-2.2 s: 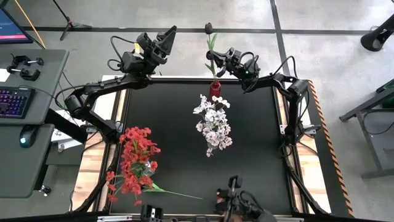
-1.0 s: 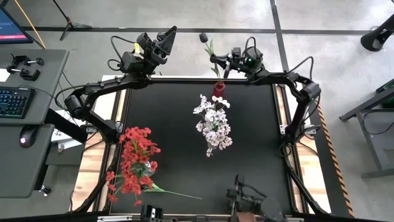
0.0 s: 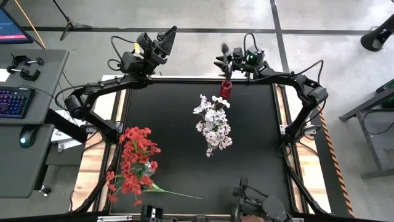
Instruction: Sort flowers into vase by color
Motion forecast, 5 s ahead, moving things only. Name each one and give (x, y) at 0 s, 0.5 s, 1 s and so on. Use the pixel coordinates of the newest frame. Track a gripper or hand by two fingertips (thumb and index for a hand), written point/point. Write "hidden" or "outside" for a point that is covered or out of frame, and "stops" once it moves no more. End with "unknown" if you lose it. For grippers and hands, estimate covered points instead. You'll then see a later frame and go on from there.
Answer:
black tulip with green stem: (226, 65) (228, 71) (230, 75) stops
left gripper: (174, 26)/(177, 28) (176, 27)/(178, 29) (178, 29)/(180, 31) (182, 31)/(183, 33) (187, 48)/(186, 53) (192, 68)/(188, 76) (194, 81)/(187, 90) (184, 82)/(176, 92) stops
right gripper: (214, 63)/(216, 57) (224, 57)/(227, 51) (233, 52)/(237, 45) (236, 47)/(238, 41) (236, 78)/(238, 66) (234, 117)/(237, 98) (229, 169)/(229, 153) (209, 205)/(208, 192) (180, 205)/(180, 192) (165, 198)/(166, 185) (162, 194)/(163, 188)

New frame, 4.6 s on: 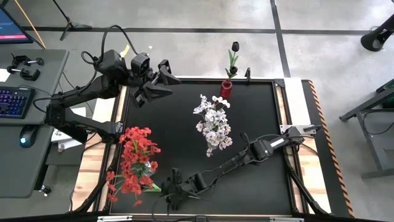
black tulip with green stem: (164, 191) (164, 191) (181, 190) (229, 200) (254, 176) (269, 124) (276, 89) (263, 72) (259, 50) (245, 46) (232, 43)
left gripper: (181, 82)/(173, 93) (182, 82)/(173, 93) (181, 82)/(172, 93) (178, 81)/(169, 92) (177, 71)/(170, 82) (181, 53)/(181, 64) (189, 34)/(192, 44) (195, 18)/(197, 26) (199, 10)/(200, 17) (196, 10)/(198, 16) (194, 9)/(196, 16)
right gripper: (163, 197)/(164, 184) (162, 193)/(163, 189) (177, 191)/(178, 188) (223, 200)/(223, 197) (254, 178)/(255, 175) (267, 126)/(269, 124) (273, 92)/(275, 89) (261, 77)/(263, 75) (255, 58)/(257, 55) (242, 53)/(243, 50) (229, 48)/(230, 45)

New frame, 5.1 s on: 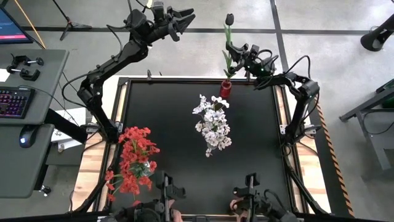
black tulip with green stem: (229, 42) (226, 46) (224, 48) (223, 49) (223, 48) (217, 51) stops
left gripper: (193, 9)/(195, 15) (195, 10)/(196, 17) (195, 12)/(196, 18) (195, 12)/(196, 18) (195, 12)/(196, 18) (195, 12)/(196, 18) (194, 12)/(195, 18) (194, 13)/(196, 19) (194, 14)/(196, 20) (194, 15)/(196, 20) (196, 19)/(198, 24)
right gripper: (226, 47)/(227, 44) (223, 50)/(225, 47) (222, 52)/(223, 50) (221, 54)/(222, 52) (223, 54)/(225, 50) (224, 57)/(225, 52) (227, 54)/(228, 49) (227, 55)/(228, 50) (225, 58)/(226, 52) (228, 50)/(231, 44) (232, 41)/(235, 36)
hand on the left: (177, 211)/(172, 201) (177, 212)/(172, 202) (177, 211)/(172, 201) (177, 211)/(172, 201) (177, 211)/(172, 201) (177, 211)/(172, 201) (174, 206)/(169, 196) (174, 205)/(169, 195) (174, 205)/(169, 195) (174, 205)/(169, 195) (178, 199)/(172, 190)
hand on the right: (232, 207)/(238, 199) (230, 208)/(236, 200) (230, 208)/(235, 200) (233, 209)/(237, 200) (235, 208)/(240, 198) (239, 211)/(245, 199) (243, 215)/(248, 203) (246, 216)/(249, 205) (247, 216)/(250, 207) (249, 216)/(253, 207) outside

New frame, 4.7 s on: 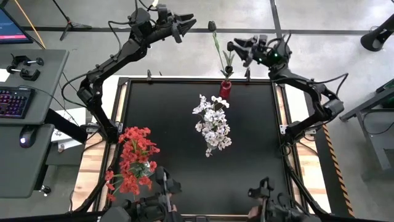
black tulip with green stem: (218, 49) (218, 49) (218, 49) (218, 49) (218, 49) (219, 50) (221, 56) (223, 62) (225, 69) stops
left gripper: (194, 15)/(196, 20) (197, 23)/(199, 27) (199, 30)/(201, 33) (208, 29)/(210, 32) (213, 31)/(215, 34) (218, 31)/(219, 34) (224, 37)/(225, 39) (223, 33)/(224, 35) (221, 26)/(221, 28) (216, 34)/(217, 36) (200, 51)/(201, 53)
right gripper: (231, 45)/(235, 39) (233, 38)/(235, 34) (235, 31)/(236, 28) (236, 32)/(237, 30) (234, 34)/(235, 32) (231, 36)/(233, 34) (231, 37)/(233, 35) (233, 38)/(234, 36) (236, 39)/(237, 37) (238, 43)/(239, 41) (238, 49)/(239, 47)
hand on the left: (174, 205)/(169, 195) (181, 195)/(174, 186) (188, 184)/(180, 177) (197, 182)/(189, 175) (204, 185)/(197, 176) (205, 192)/(200, 183) (209, 204)/(203, 193) (206, 208)/(200, 198) (201, 209)/(196, 200) outside outside

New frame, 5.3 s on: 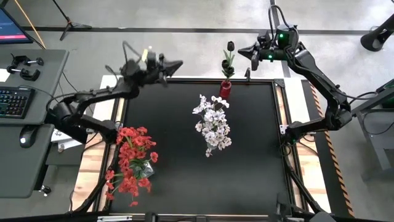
left gripper: (182, 61)/(183, 63) (177, 89)/(177, 91) (160, 95)/(160, 96) (158, 104)/(158, 106) (160, 108)/(160, 110) (161, 110)/(161, 112) (161, 112)/(161, 114) (158, 115)/(158, 117) (154, 113)/(154, 115) (153, 116)/(153, 118) (153, 117)/(153, 118)
right gripper: (238, 52)/(238, 50) (235, 81)/(235, 78) (235, 84)/(235, 82) (236, 92)/(236, 91) (243, 104)/(243, 102) (246, 118)/(246, 116) (247, 129)/(247, 127) (245, 132)/(245, 131) (249, 133)/(249, 131) stops

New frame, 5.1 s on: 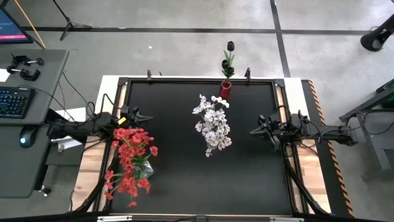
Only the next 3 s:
hand on the left: outside outside outside (9, 150)/(27, 137) (11, 140)/(24, 125) stops

